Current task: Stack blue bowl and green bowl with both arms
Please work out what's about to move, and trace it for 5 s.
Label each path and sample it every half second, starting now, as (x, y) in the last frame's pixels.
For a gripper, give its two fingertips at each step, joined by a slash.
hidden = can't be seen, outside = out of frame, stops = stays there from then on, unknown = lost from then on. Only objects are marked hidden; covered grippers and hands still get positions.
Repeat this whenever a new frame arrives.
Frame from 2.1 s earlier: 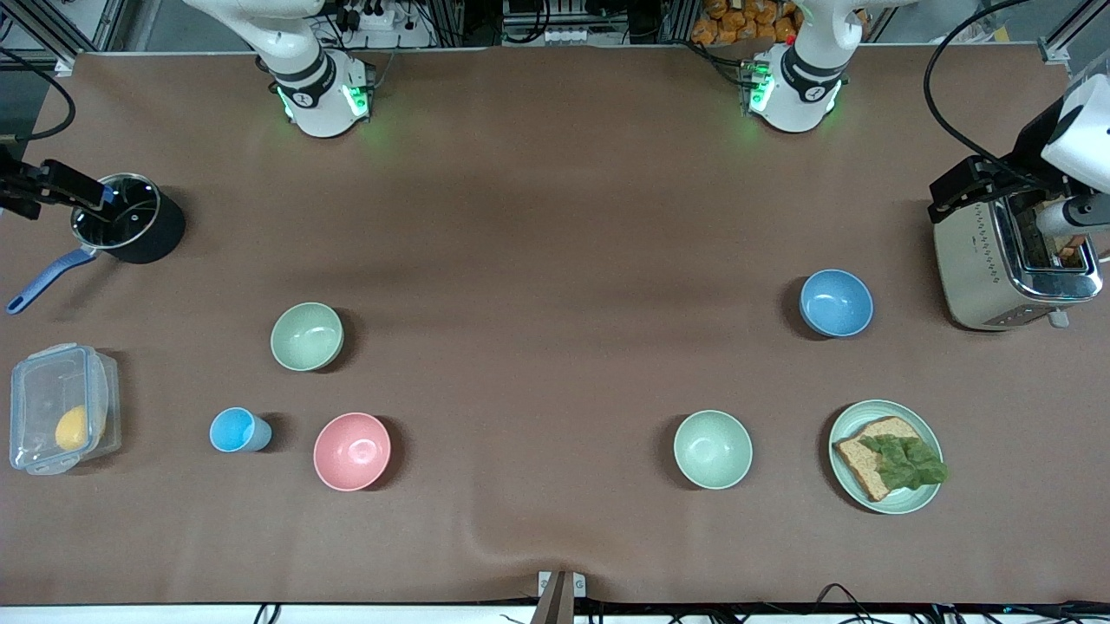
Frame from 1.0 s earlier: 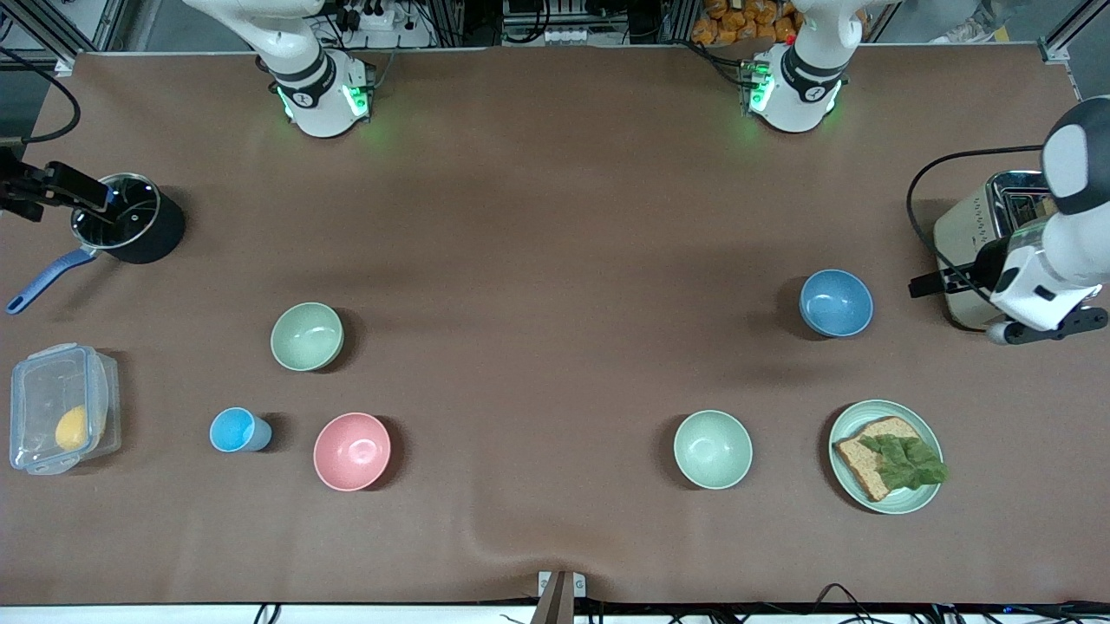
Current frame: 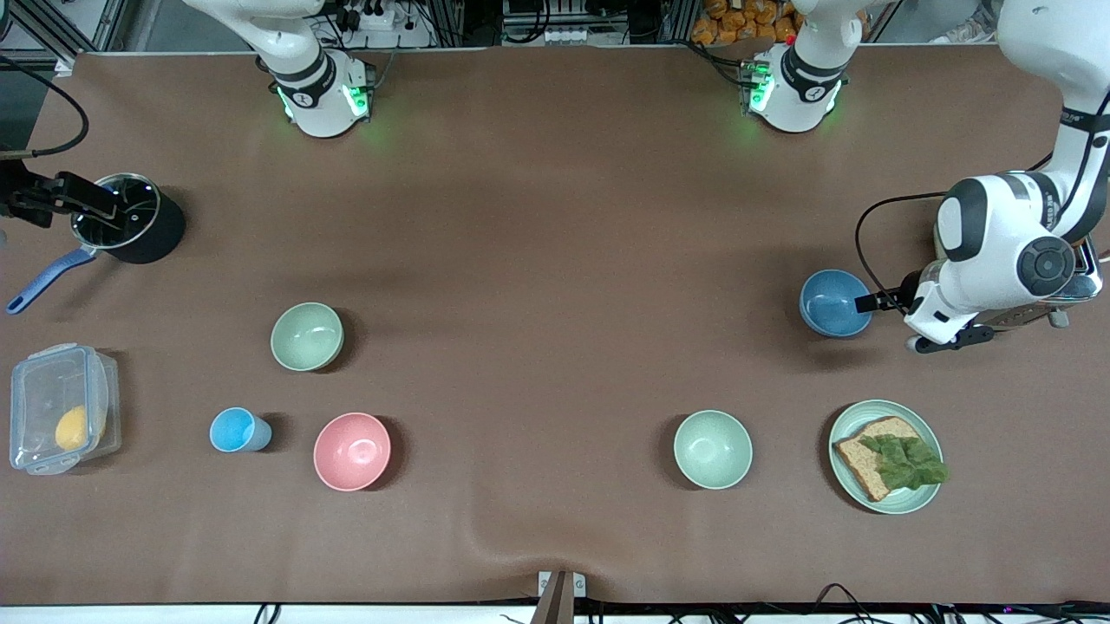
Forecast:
blue bowl: (836, 303) (836, 303) (836, 303) (837, 309) (835, 323) (810, 331) (766, 331) (744, 329) (724, 327) (714, 326) (712, 326)
robot's left gripper: (861, 307)/(906, 298) (854, 308)/(895, 299) (856, 307)/(883, 301) (867, 306)/(870, 305) (863, 321)/(866, 321) (844, 328)/(847, 328) (798, 324)/(800, 323) (766, 319)/(769, 318) (751, 316)/(754, 315) stops
robot's right gripper: (54, 222)/(122, 222) (59, 224)/(126, 225) (60, 224)/(127, 225) (60, 223)/(127, 224) (61, 222)/(127, 223) (63, 221)/(130, 222) (68, 222)/(135, 222) (155, 265)/(209, 264) (199, 305)/(251, 300) (241, 341)/(289, 334) (264, 350)/(310, 341)

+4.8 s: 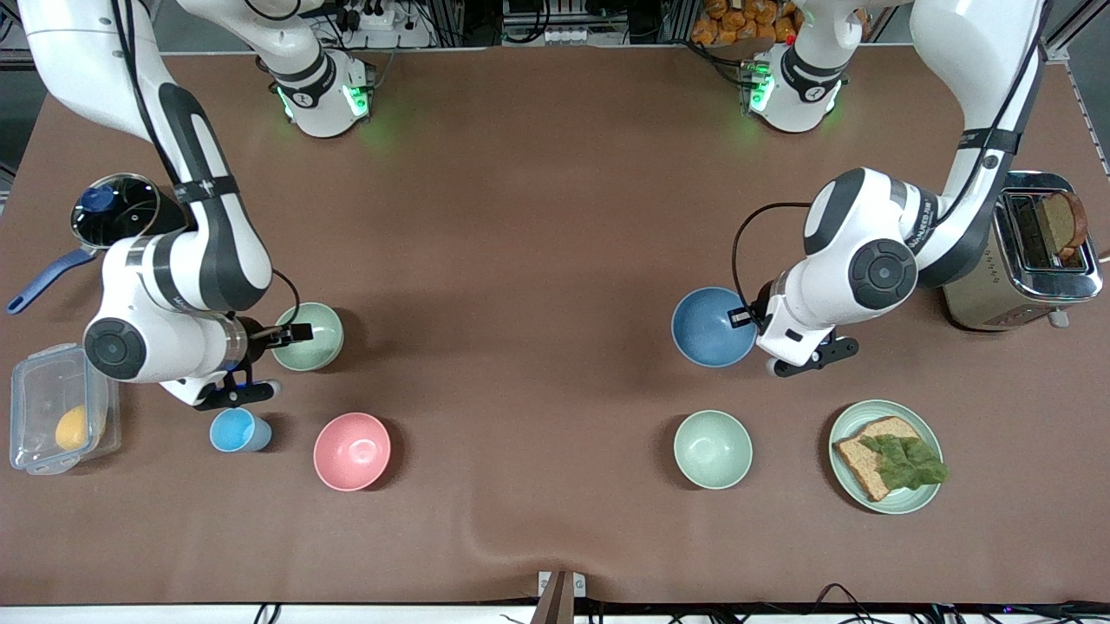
blue bowl: (713, 326) (711, 326) (704, 324) (704, 324) (707, 327) (709, 328) (708, 328) (706, 327) (704, 326) (700, 326) (684, 324)
green bowl: (307, 336) (307, 336) (317, 335) (339, 335) (425, 331) (526, 321) (560, 325) stops
robot's left gripper: (746, 316)/(749, 315) (745, 316)/(748, 315) (736, 313)/(739, 313) (736, 314)/(738, 313) (740, 316)/(743, 315) (742, 316)/(745, 316) (741, 316)/(743, 315) (740, 316)/(743, 315) (739, 316)/(742, 315) (732, 313)/(734, 312) (715, 311)/(717, 310)
robot's right gripper: (259, 343)/(307, 334) (266, 354)/(310, 345) (288, 345)/(304, 342) (302, 345)/(305, 344) (394, 338)/(397, 337) (502, 318)/(505, 318) (532, 321)/(534, 321) (531, 321)/(548, 324) (494, 319)/(536, 328) (465, 326)/(504, 345) (488, 323)/(513, 359)

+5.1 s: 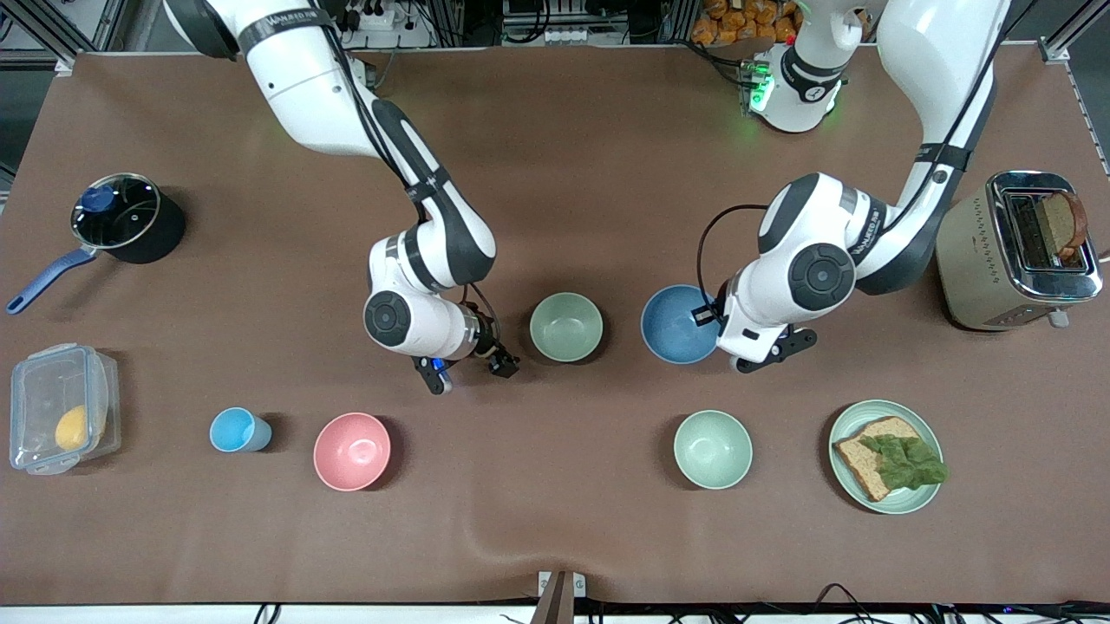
blue bowl: (682, 324) (641, 316) (597, 317) (569, 314) (560, 316) (562, 321) stops
robot's left gripper: (712, 310)/(715, 309) (670, 300)/(673, 299) (624, 302)/(627, 300) (599, 300)/(601, 299) (588, 303)/(590, 302) (588, 306)/(591, 305) (577, 312)/(602, 301) (597, 334)/(640, 312) (726, 310)/(780, 293) (852, 272)/(915, 256) (942, 239)/(1009, 224)
robot's right gripper: (491, 324)/(515, 360) (511, 324)/(532, 361) (511, 327)/(529, 366) (512, 330)/(529, 370) (513, 332)/(530, 371) (513, 332)/(530, 371) (512, 334)/(529, 373) (509, 342)/(527, 381) (449, 350)/(475, 388) (357, 367)/(387, 402) (234, 357)/(278, 374)

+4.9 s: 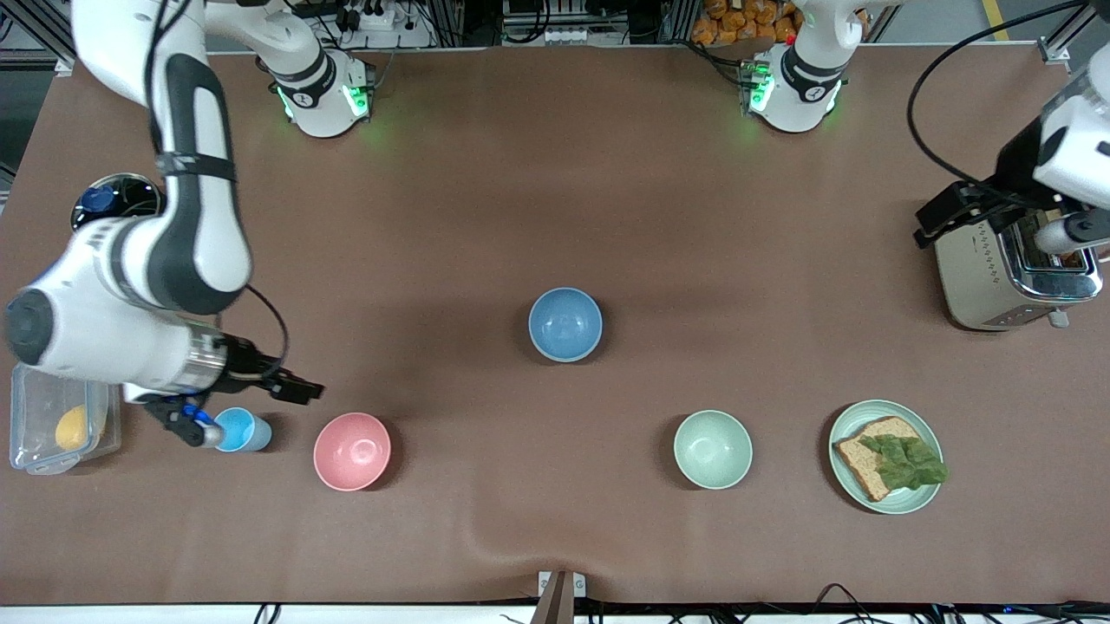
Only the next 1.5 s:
robot's left gripper: (920, 243)/(987, 229) (935, 230)/(1003, 216) (931, 218)/(999, 204) (914, 203)/(985, 194)
robot's right gripper: (281, 366)/(319, 391) (140, 305)/(197, 314) (69, 233)/(134, 236) (52, 208)/(120, 214)

